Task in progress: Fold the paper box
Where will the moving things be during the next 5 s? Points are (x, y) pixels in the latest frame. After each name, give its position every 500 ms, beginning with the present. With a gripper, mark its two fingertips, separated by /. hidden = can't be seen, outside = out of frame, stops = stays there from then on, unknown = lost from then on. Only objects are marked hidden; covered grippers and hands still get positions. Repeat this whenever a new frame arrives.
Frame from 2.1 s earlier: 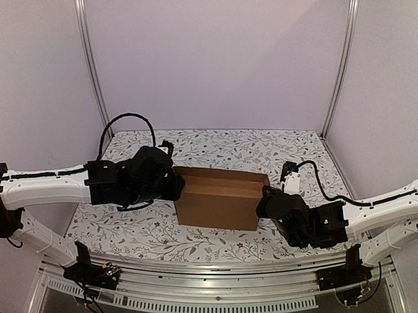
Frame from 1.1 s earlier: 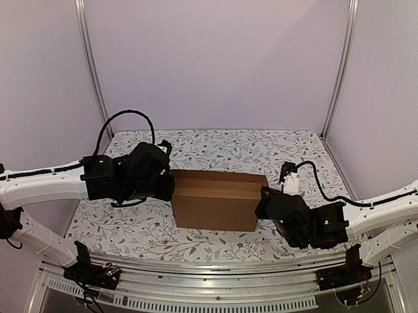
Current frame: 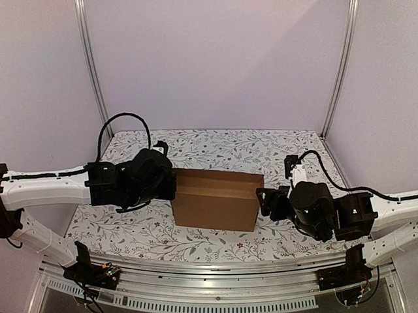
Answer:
robot's left gripper: (172, 182)/(172, 182) (174, 183)/(175, 184) (177, 184)/(177, 184) (178, 183)/(180, 183) (174, 188)/(190, 190) (170, 202)/(191, 207) (164, 201)/(183, 208) (184, 185)/(184, 185) (190, 200)/(191, 200) stops
robot's right gripper: (256, 190)/(278, 189) (253, 170)/(269, 167) (231, 156)/(235, 155) (224, 167)/(225, 167) (225, 176)/(226, 176) (227, 180)/(227, 180) (227, 181)/(227, 181) (227, 181)/(227, 181) (227, 181)/(227, 181) (230, 182)/(230, 182) (260, 170)/(260, 170)

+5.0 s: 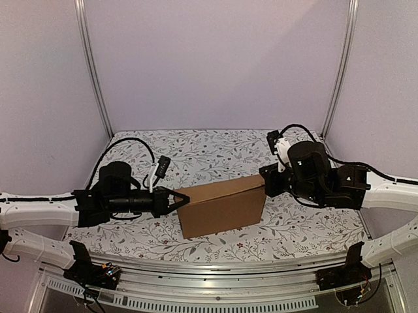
brown cardboard box: (220, 205) (221, 205) (224, 205) (225, 205) (225, 205) (225, 204) (225, 204) (225, 203) (227, 203) (232, 202) (232, 202)
robot's left gripper: (188, 199)/(188, 199) (189, 199)/(189, 199) (190, 198)/(190, 198) (191, 198)/(191, 198) (191, 197)/(192, 197) (192, 197)/(192, 197) (193, 196)/(193, 196) (192, 195)/(192, 195) (180, 183)/(190, 187) (165, 167)/(185, 171) (166, 168)/(187, 168)
robot's right gripper: (260, 170)/(260, 170) (264, 180)/(264, 180) (271, 176)/(271, 176) (269, 187)/(269, 187) (274, 170)/(274, 170) (265, 181)/(265, 181) (247, 178)/(247, 178) (231, 190)/(231, 190) (233, 189)/(233, 189) (243, 187)/(248, 185) (266, 190)/(291, 176)

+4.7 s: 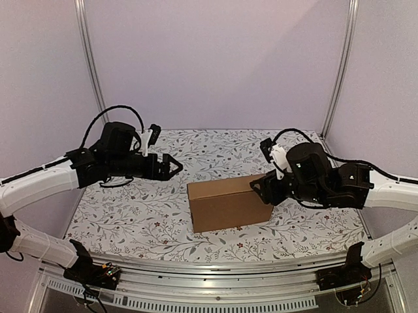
brown cardboard box: (232, 202) (232, 202) (232, 202) (232, 202) (231, 199) (220, 189) (212, 184) (210, 186) (215, 191) (231, 197) (240, 201)
robot's left gripper: (161, 166)/(182, 167) (174, 166)/(195, 164) (188, 170)/(207, 168) (200, 177)/(218, 175) (212, 179)/(228, 177) (219, 176)/(234, 175) (218, 169)/(234, 168) (218, 170)/(234, 169) (215, 182)/(232, 183) (208, 184)/(225, 185) (199, 183)/(217, 185)
robot's right gripper: (251, 185)/(266, 176) (275, 208)/(300, 195) (260, 236)/(284, 227) (239, 239)/(264, 228) (222, 235)/(248, 225) (217, 227)/(242, 218) (215, 213)/(239, 207) (219, 216)/(244, 208) (238, 222)/(262, 211) (257, 220)/(282, 207) (274, 216)/(299, 201)

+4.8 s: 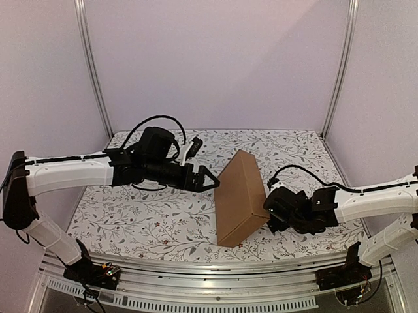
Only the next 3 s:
brown cardboard box: (240, 198) (240, 207) (240, 214) (236, 213) (230, 207) (222, 198) (219, 194)
robot's left gripper: (200, 182)/(219, 183) (195, 186)/(215, 188) (184, 197)/(205, 198) (174, 197)/(196, 198) (149, 179)/(172, 179) (137, 177)/(161, 177) (132, 167)/(156, 169)
robot's right gripper: (269, 214)/(294, 200) (282, 204)/(309, 191) (278, 212)/(305, 200) (262, 245)/(285, 235) (223, 222)/(249, 215) (210, 194)/(236, 189) (233, 168)/(262, 160)

